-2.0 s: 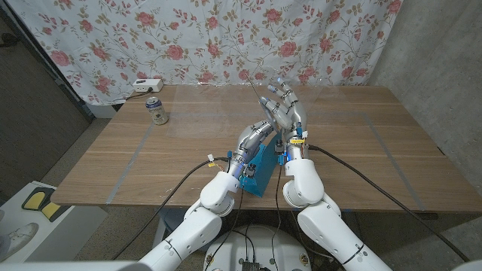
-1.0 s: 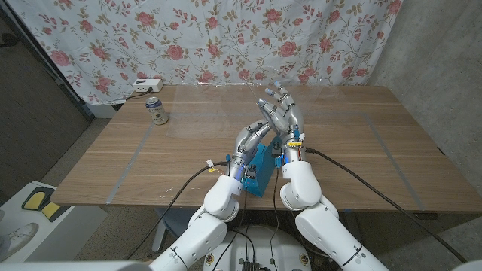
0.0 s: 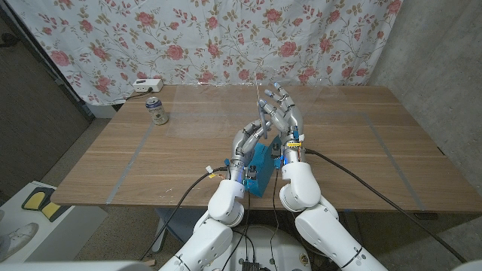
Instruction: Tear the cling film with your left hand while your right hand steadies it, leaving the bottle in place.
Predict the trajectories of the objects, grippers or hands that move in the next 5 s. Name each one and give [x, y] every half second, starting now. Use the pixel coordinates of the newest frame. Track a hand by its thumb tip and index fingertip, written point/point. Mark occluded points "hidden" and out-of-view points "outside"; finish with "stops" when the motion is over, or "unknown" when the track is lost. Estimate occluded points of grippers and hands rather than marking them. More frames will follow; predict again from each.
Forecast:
grey-handled scissors: [262, 115] [262, 115] [261, 115] [259, 115] [258, 114] [258, 111] [249, 109] [243, 109] [235, 110] [230, 115] [227, 120]
left robot hand: [270, 122]/[263, 121] [270, 121]/[263, 121] [269, 121]/[262, 122] [267, 121]/[260, 122] [264, 120]/[258, 123] [264, 119]/[258, 122] [257, 116]/[251, 120] [250, 115]/[247, 121] [242, 115]/[240, 122] [236, 120]/[235, 128] [233, 124]/[233, 133]
right robot hand: [260, 101]/[266, 90] [261, 101]/[267, 90] [260, 101]/[265, 91] [259, 104]/[263, 95] [259, 109]/[263, 99] [266, 108]/[270, 98] [276, 114]/[282, 104] [285, 117]/[290, 109] [296, 120]/[300, 112] [304, 121]/[308, 114] [305, 122]/[309, 114]

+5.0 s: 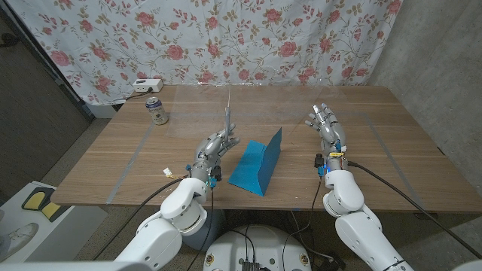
grey-handled scissors: [227, 120] [225, 121] [219, 122] [212, 123] [215, 127] [221, 133] [226, 139] stops
left robot hand: [233, 124]/[233, 133] [229, 123]/[230, 135] [223, 121]/[225, 136] [216, 119]/[219, 136] [218, 121]/[221, 138] [223, 123]/[225, 141] [228, 125]/[229, 143] stops
right robot hand: [305, 122]/[309, 114] [303, 122]/[307, 114] [301, 122]/[305, 114] [300, 121]/[304, 114] [301, 121]/[304, 114] [302, 120]/[305, 113] [303, 120]/[306, 112] [304, 119]/[307, 110] [301, 114]/[308, 106] [297, 108]/[309, 101] [294, 107]/[309, 99]

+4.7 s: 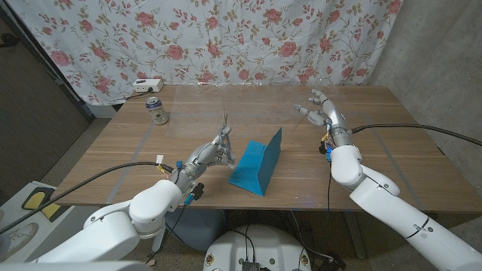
right robot hand: [295, 106]/[310, 99] [294, 108]/[308, 99] [293, 110]/[307, 99] [291, 112]/[305, 99] [288, 114]/[301, 99] [289, 117]/[296, 100] [290, 121]/[292, 101] [290, 125]/[288, 104] [289, 128]/[285, 108] [289, 131]/[282, 111] [287, 133]/[282, 115]

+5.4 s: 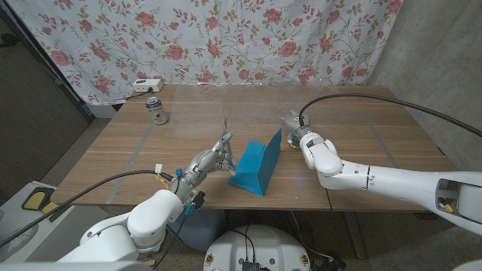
grey-handled scissors: [227, 145] [228, 146] [229, 146] [230, 146] [230, 146] [230, 145] [232, 145] [233, 145] [234, 144] [236, 143] [239, 143]
left robot hand: [230, 134]/[231, 151] [230, 135]/[232, 152] [232, 135]/[233, 152] [232, 135]/[233, 152] [232, 135]/[233, 152] [233, 135]/[233, 152] [235, 134]/[235, 151] [236, 134]/[236, 151] [237, 134]/[237, 151] stops
right robot hand: [286, 134]/[281, 119] [285, 135]/[280, 125] [285, 135]/[281, 128] [284, 135]/[281, 129] [282, 134]/[280, 130] [280, 122]/[278, 118] [280, 115]/[278, 111] [279, 111]/[277, 108] stops

